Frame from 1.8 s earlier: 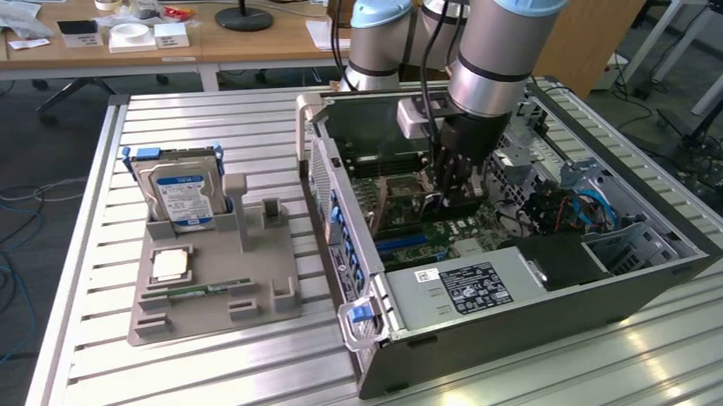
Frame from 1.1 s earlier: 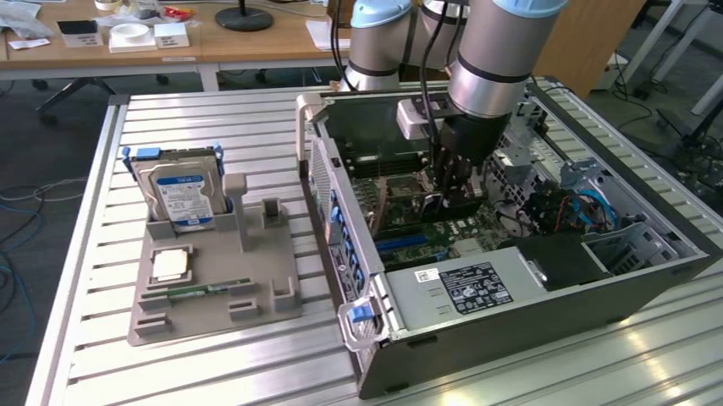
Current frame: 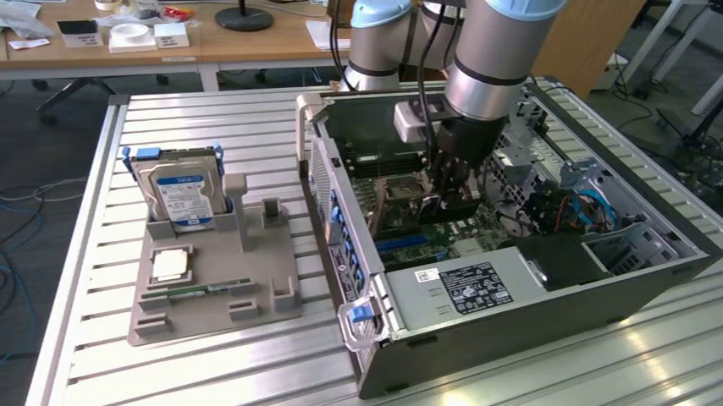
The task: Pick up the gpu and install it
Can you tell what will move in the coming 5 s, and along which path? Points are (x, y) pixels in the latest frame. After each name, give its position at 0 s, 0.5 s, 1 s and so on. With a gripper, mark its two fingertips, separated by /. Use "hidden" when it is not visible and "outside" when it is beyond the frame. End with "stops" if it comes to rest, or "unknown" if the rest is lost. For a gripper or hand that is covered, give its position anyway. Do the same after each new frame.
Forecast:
graphics card: (428, 210) (427, 210) (426, 212) (425, 213) (423, 214) (422, 216) (420, 217) (419, 218) stops
gripper: (435, 204)/(439, 213) (435, 205)/(439, 214) (434, 205)/(439, 214) (432, 206)/(436, 215) (430, 207)/(434, 216) (429, 210)/(433, 219) (428, 211)/(432, 220) (425, 212)/(429, 220) stops

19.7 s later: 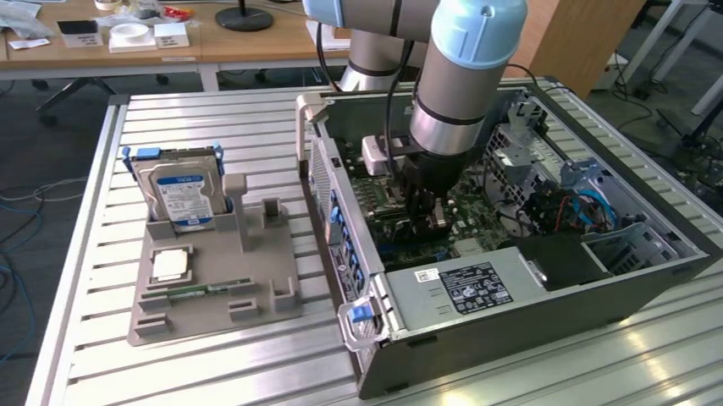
gripper: (408, 227)/(412, 236) (408, 227)/(412, 236) (408, 227)/(412, 236) (408, 227)/(412, 236) (407, 223)/(413, 239) (407, 223)/(414, 239) (408, 220)/(414, 236) (409, 215)/(416, 232) (411, 209)/(418, 225) (414, 201)/(421, 218) (415, 195)/(423, 212)

